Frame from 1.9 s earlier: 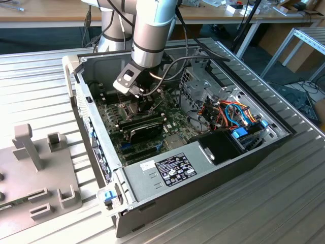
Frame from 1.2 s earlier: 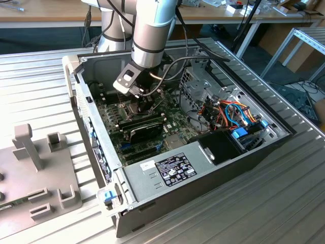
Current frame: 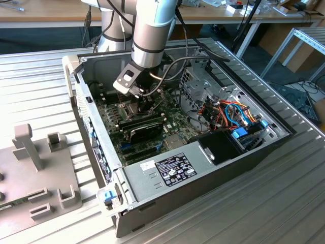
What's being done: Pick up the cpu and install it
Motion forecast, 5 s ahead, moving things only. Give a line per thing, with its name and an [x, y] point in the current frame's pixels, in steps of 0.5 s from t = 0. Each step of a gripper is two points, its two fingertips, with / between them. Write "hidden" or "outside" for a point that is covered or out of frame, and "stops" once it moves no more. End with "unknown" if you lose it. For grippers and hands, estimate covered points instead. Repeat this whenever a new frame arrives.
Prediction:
gripper: [139, 113]/[134, 103] [139, 113]/[134, 103] [139, 114]/[133, 102] [139, 114]/[133, 102] [139, 112]/[134, 100] [140, 110]/[134, 99] [140, 109]/[134, 97] [140, 109]/[134, 97] [140, 109]/[134, 97] [141, 107]/[134, 95] [141, 104]/[135, 92]

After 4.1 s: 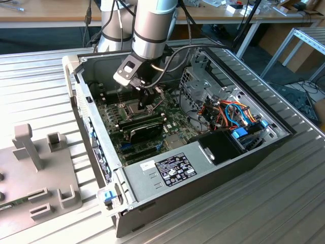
gripper: [140, 108]/[134, 97] [141, 106]/[134, 94] [141, 104]/[135, 92] [142, 102]/[135, 90] [143, 97]/[136, 85] [143, 95]/[136, 83] [144, 94]/[136, 82] [144, 94]/[137, 82] [144, 94]/[137, 82] [143, 93]/[137, 84] [140, 89]/[139, 88]

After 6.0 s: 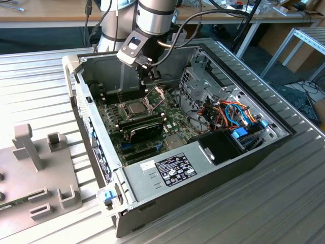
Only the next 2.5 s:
gripper: [141, 88]/[141, 88] [148, 87]/[148, 87] [155, 86]/[155, 86] [161, 85]/[161, 85] [168, 84]/[168, 84] [168, 87]/[168, 87]

